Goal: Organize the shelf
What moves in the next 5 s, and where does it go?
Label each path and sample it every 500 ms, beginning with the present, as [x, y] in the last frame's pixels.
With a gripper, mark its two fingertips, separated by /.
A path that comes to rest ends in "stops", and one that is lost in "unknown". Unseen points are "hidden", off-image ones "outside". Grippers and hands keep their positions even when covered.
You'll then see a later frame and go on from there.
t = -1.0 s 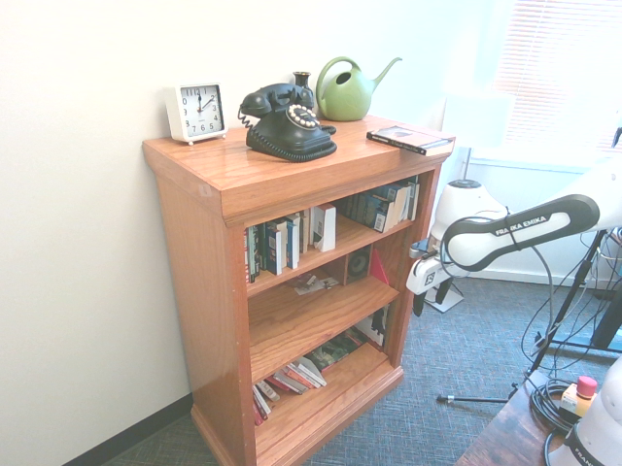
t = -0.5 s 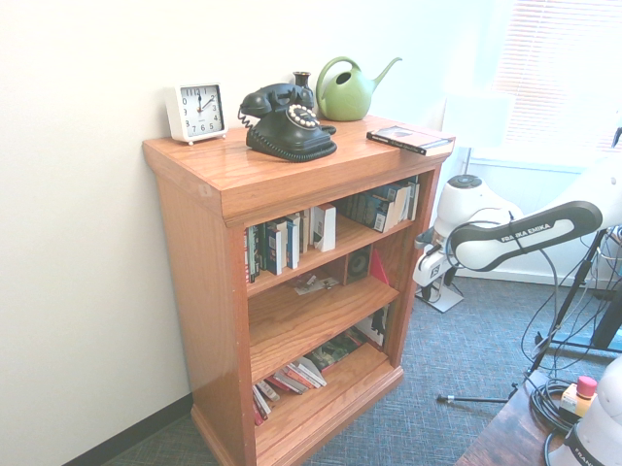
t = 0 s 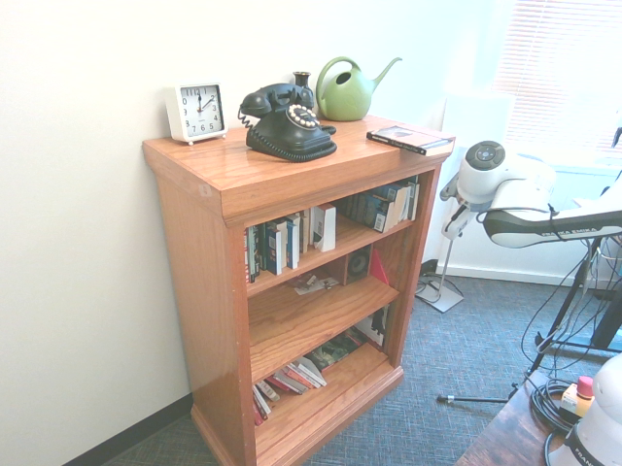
thin dark book: [410, 140] [410, 140] [410, 140] [410, 140] [410, 140] [410, 140] [410, 140] [410, 140] [409, 135] [446, 139] [457, 186]
robot gripper: [457, 236]/[470, 214] [451, 200]/[460, 167] [436, 185]/[446, 152] [422, 171]/[432, 138] [422, 165]/[433, 133] [422, 161]/[433, 130] [422, 155]/[429, 137] [423, 150]/[426, 143] [420, 145]/[423, 138] [455, 149]/[460, 143] [467, 193]/[472, 187]

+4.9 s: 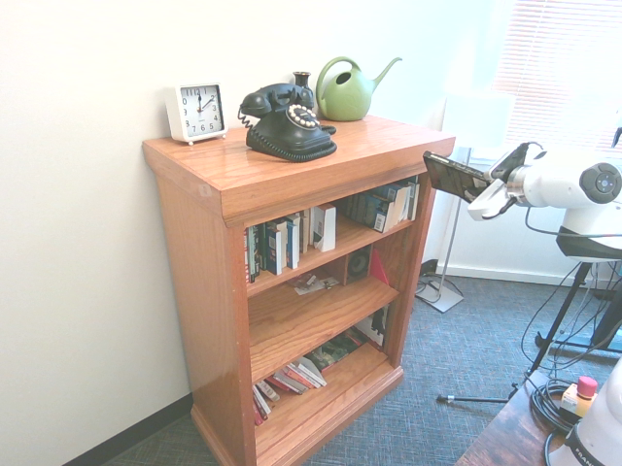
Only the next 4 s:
thin dark book: [461, 179] [440, 214] [418, 214] [406, 214] [393, 215] [381, 216] [375, 212] stops
robot gripper: [471, 186]/[476, 181] [451, 219]/[456, 214] [428, 217]/[432, 212] [416, 215]/[420, 210] [404, 213]/[409, 209] [392, 211]/[397, 208] [386, 208]/[390, 205] stops

